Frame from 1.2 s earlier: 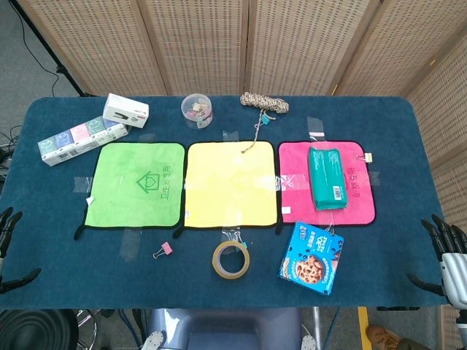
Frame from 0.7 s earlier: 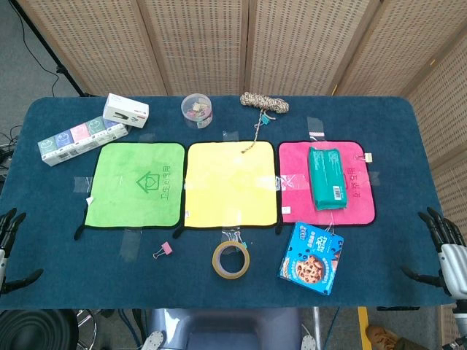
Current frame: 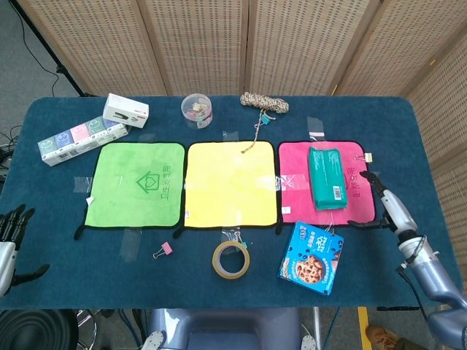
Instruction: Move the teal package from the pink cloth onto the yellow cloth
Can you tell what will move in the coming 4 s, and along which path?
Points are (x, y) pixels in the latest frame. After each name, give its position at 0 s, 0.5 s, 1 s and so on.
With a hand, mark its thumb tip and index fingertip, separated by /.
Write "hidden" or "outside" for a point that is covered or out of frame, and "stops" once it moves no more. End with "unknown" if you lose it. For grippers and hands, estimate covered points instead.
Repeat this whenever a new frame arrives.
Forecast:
teal package: (327, 179) (327, 179) (323, 178) (305, 178) (278, 179) (248, 179) (233, 178) stops
right robot hand: (348, 222)/(360, 173) (331, 212)/(342, 168) (319, 212)/(330, 171) (301, 212)/(308, 170) (278, 216)/(281, 171) (250, 220)/(250, 175) (236, 223)/(233, 177) (255, 224)/(251, 175) (285, 223)/(281, 171)

